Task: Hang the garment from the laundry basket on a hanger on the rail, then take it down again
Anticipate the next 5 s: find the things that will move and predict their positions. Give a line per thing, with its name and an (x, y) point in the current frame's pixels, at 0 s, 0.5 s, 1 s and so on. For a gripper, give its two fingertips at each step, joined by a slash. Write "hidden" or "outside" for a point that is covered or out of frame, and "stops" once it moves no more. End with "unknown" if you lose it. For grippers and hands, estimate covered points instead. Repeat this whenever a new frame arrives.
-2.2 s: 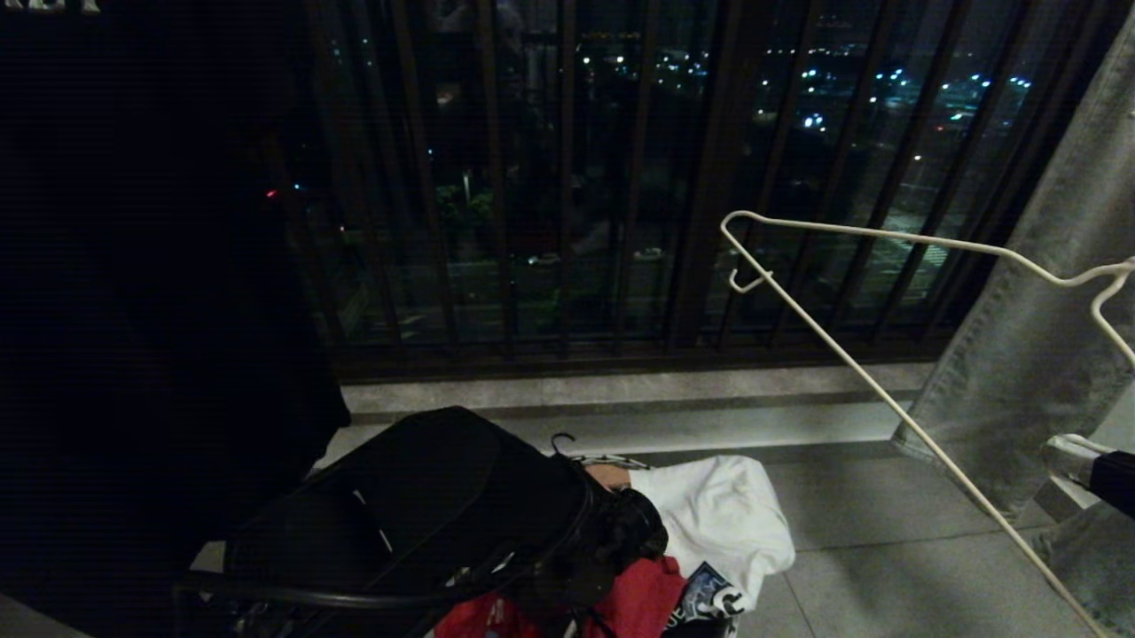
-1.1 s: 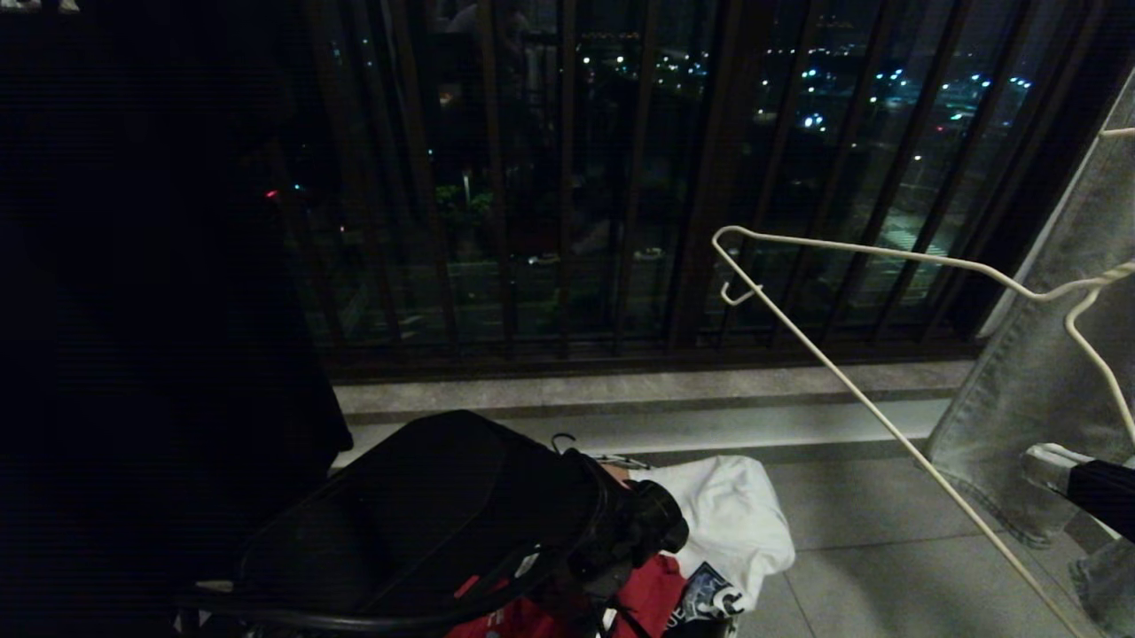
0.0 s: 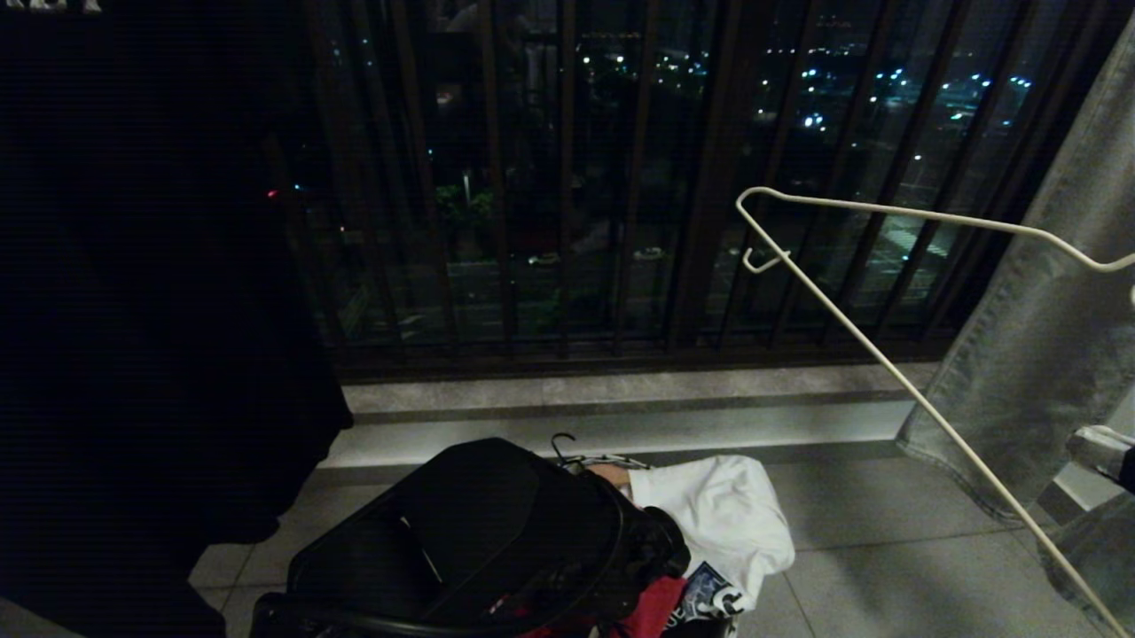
red T-shirt: (564, 606) (564, 605) (560, 595) (555, 581) (540, 563) (533, 543) (561, 522) (597, 521) (638, 534) (625, 541) (610, 524)
white wire hanger: (1007, 351) (1009, 351) (1007, 353) (1007, 357) (1019, 355) (1024, 354) (1047, 338) (1114, 283) (1110, 285) (1095, 301) (1082, 311)
robot's left gripper: (525, 581)/(584, 631) (550, 602)/(558, 608) (540, 570)/(542, 571) (526, 491)/(529, 492) (514, 449)/(517, 450) (535, 388)/(539, 389) (572, 344)/(576, 344) (652, 318)/(657, 318) (672, 347)/(677, 348) (667, 385)/(670, 385) (621, 359)/(624, 359)
robot's right gripper: (1075, 442)/(1080, 440) (1075, 443)/(1080, 441) (1074, 444)/(1079, 442) (1072, 448)/(1076, 445) (1087, 445)/(1091, 443) (1086, 444)/(1090, 443) (1106, 432)/(1110, 431) outside outside outside outside

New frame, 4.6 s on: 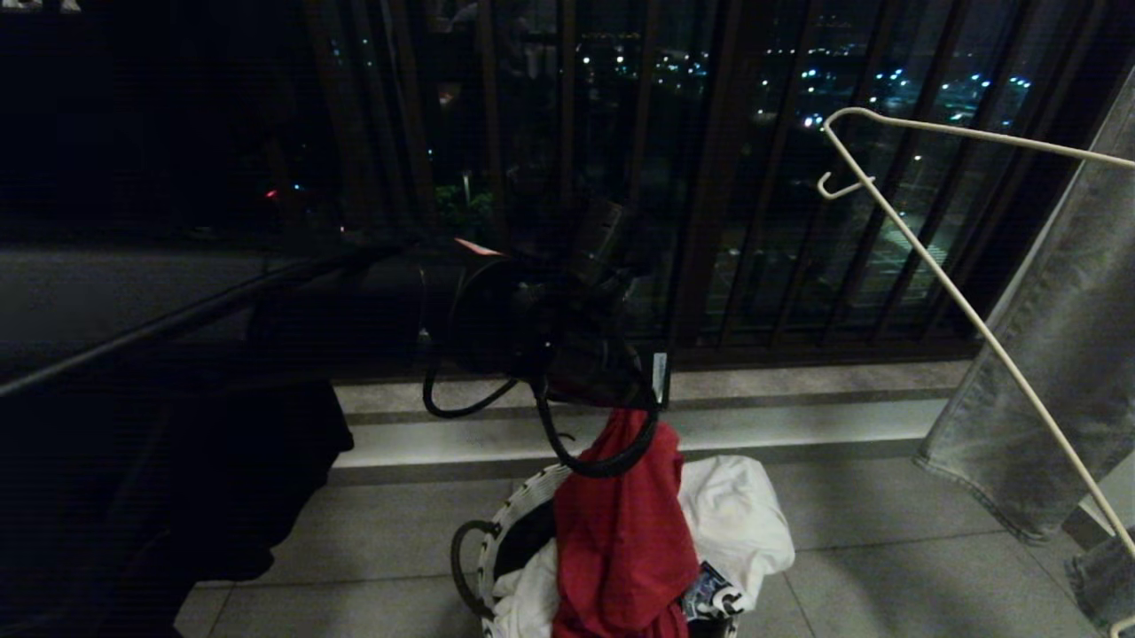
red T-shirt: (622, 542) (604, 518) (540, 476) (492, 457) (544, 528) (574, 573) (578, 585) (578, 589) stops
white wire hanger: (1092, 305) (1080, 312) (1078, 316) (1073, 321) (1065, 326) (1062, 325) (1054, 329) (1041, 335) (1029, 342) stops
robot's left gripper: (660, 389)/(663, 389) (609, 346)/(612, 346) (522, 273)/(526, 273) (488, 241)/(492, 241) (580, 372)/(584, 372) (654, 516)/(658, 516) (657, 612)/(661, 614) outside (546, 589)/(629, 618) (577, 544)/(628, 565) (609, 553)/(612, 555)
robot's right gripper: outside (1133, 399)/outside (1129, 400)/(1133, 400) (1125, 403)/(1128, 403) (1112, 406)/(1116, 406) (1113, 406)/(1117, 406) (1112, 407)/(1116, 407) (1098, 416)/(1102, 416) (1071, 417)/(1075, 416) stops

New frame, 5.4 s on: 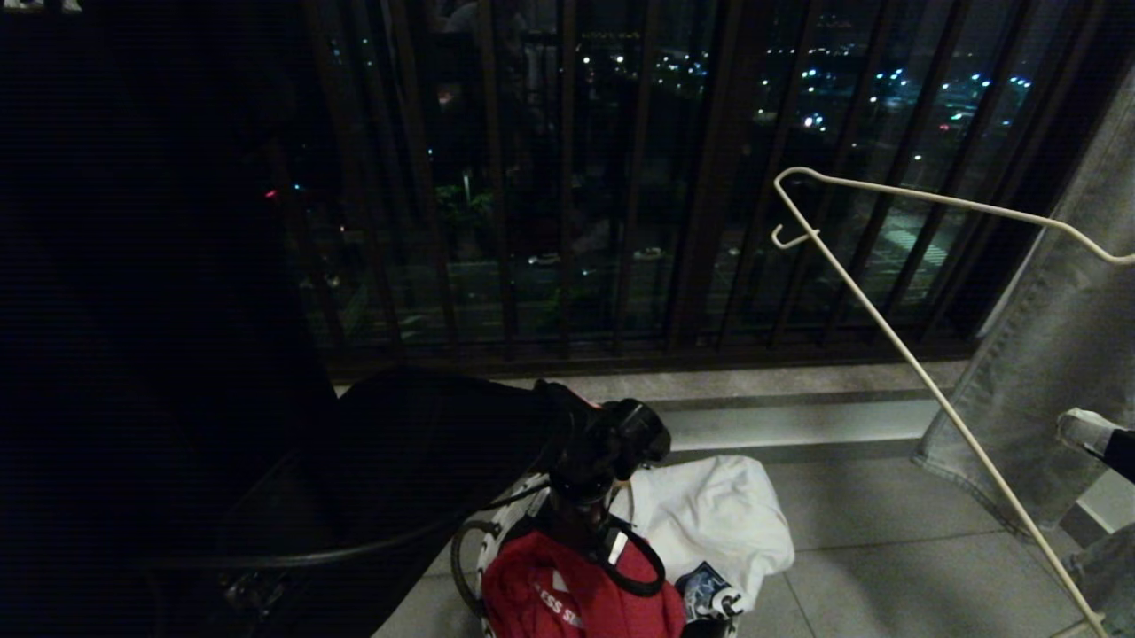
white wire hanger: (1023, 349) (1027, 344) (1041, 335) stops
robot's left gripper: (582, 538)/(611, 554) (555, 521)/(607, 550) (550, 528)/(611, 563) (546, 533)/(607, 577) (561, 548)/(587, 568) (578, 542)/(580, 544) (578, 557)/(585, 562) (561, 537)/(606, 567) (550, 537)/(606, 577) (563, 552)/(594, 574) (574, 551)/(576, 553)
robot's right gripper: (1066, 425)/(1070, 424) (1072, 420)/(1076, 420) (1088, 412)/(1092, 412) stops

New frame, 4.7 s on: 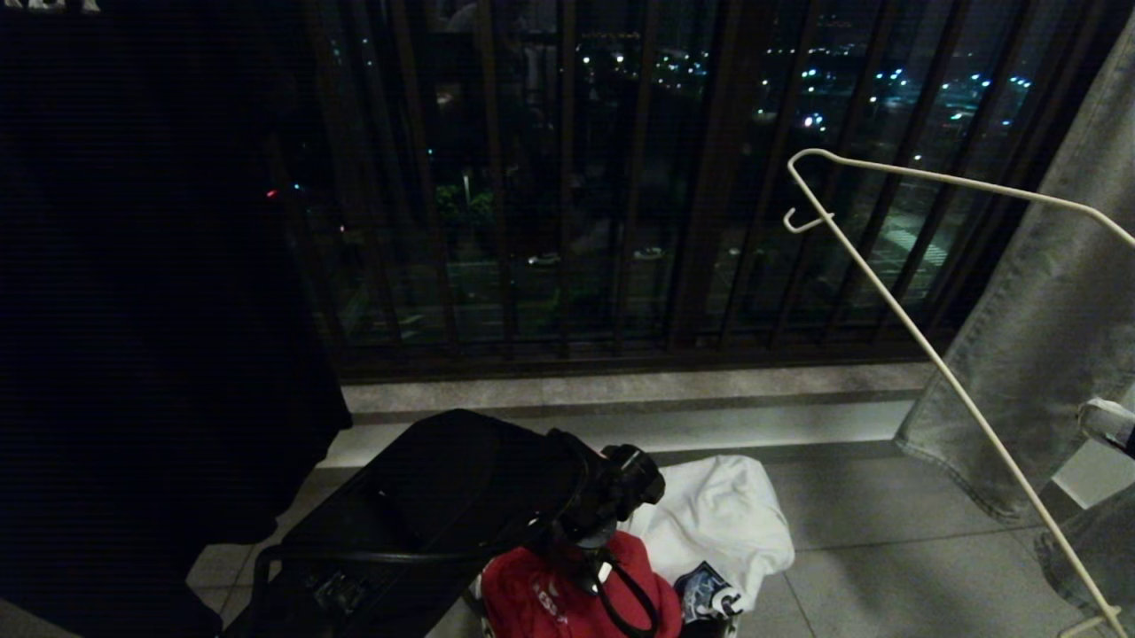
red T-shirt: (582, 594) (575, 583) (569, 565) (571, 543) (566, 519) (536, 499) (542, 527) (550, 560) (556, 583) stops
white wire hanger: (1039, 339) (1040, 336) (1043, 333) (1036, 340) (1034, 344) (1024, 350) (1022, 351) (1018, 353) (1009, 358) (999, 363) (990, 368)
robot's left gripper: (575, 560)/(582, 565) (568, 534)/(570, 536) (564, 450)/(567, 451) (571, 374)/(574, 375) (542, 312)/(546, 313) (492, 298)/(495, 299) (510, 317)/(513, 318) (570, 445)/(573, 446) (566, 590)/(569, 592) outside outside
robot's right gripper: (1085, 415)/(1089, 415) (1085, 415)/(1090, 415) (1090, 413)/(1094, 413) (1082, 417)/(1086, 417) (1078, 420)/(1083, 420) (1066, 426)/(1070, 425) (1065, 426)/(1070, 426) (1065, 427)/(1069, 426) (1055, 431)/(1060, 431) (1032, 433)/(1037, 433) (1019, 439)/(1023, 438)

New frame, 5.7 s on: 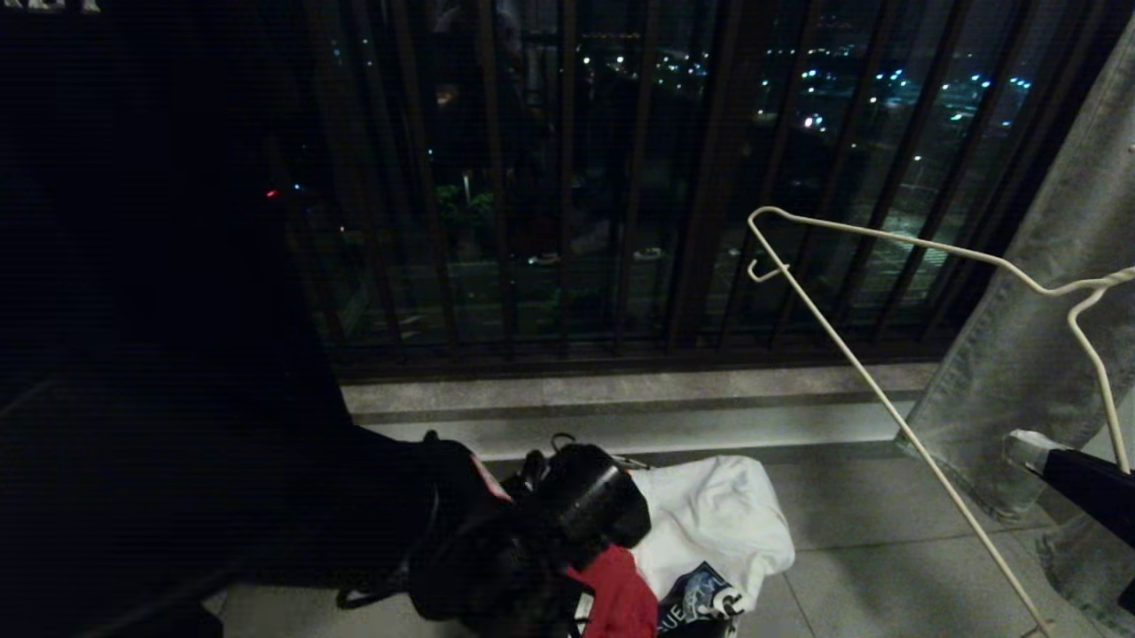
robot's left gripper: (528, 582)/(582, 611) (544, 549)/(547, 551) (536, 542)/(539, 543) (525, 534)/(527, 535) (524, 517)/(553, 536) (539, 531)/(584, 565) (543, 532)/(595, 576) (539, 538)/(593, 587) (548, 540)/(605, 590) (544, 538)/(604, 588) (537, 532)/(599, 583)
robot's right gripper: (1015, 444)/(1020, 444) (1015, 442)/(1020, 442) (1010, 438)/(1015, 438) (1000, 443)/(1005, 442) (985, 452)/(990, 452) (997, 447)/(1001, 447) (1006, 442)/(1011, 442) stops

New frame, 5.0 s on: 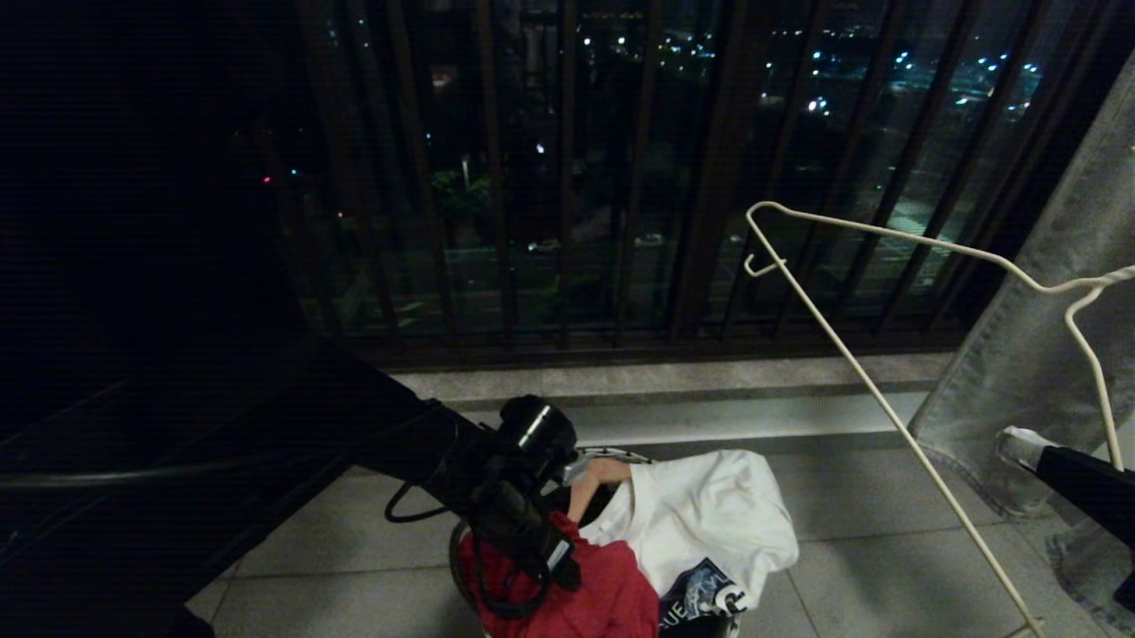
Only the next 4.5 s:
robot's left gripper: (537, 532)/(599, 583) (537, 532)/(603, 581) (545, 534)/(618, 585) (545, 544)/(619, 598) (556, 554)/(636, 609) (578, 582)/outside (567, 559)/(647, 605) (565, 562)/(645, 608) (603, 581)/(631, 597) (619, 560)/(623, 561)

